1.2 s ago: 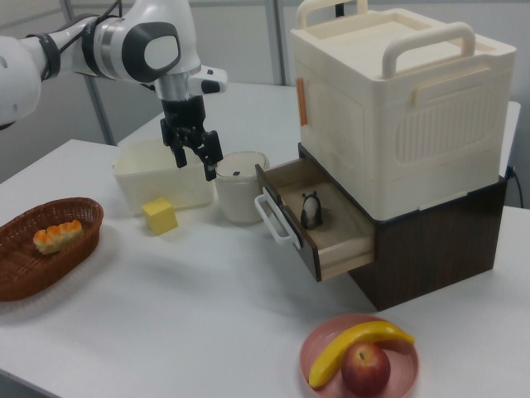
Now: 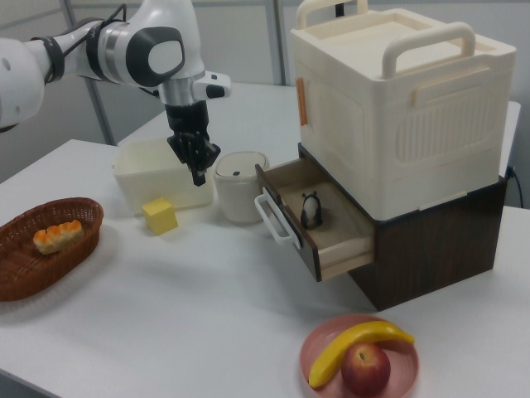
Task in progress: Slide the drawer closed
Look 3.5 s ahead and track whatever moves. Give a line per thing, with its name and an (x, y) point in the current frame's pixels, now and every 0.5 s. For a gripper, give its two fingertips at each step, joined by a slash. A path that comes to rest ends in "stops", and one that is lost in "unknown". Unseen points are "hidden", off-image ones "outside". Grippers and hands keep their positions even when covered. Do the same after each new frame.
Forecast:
wooden drawer with white handle: (315, 217) (316, 217) (334, 211) (352, 205) (366, 201) stops
gripper: (201, 185)/(200, 185) (226, 213)/(225, 213) (263, 217)/(262, 216) (303, 212)/(302, 211) (315, 210)/(313, 208) (267, 204)/(256, 198) (223, 178)/(193, 170) (229, 178)/(196, 169)

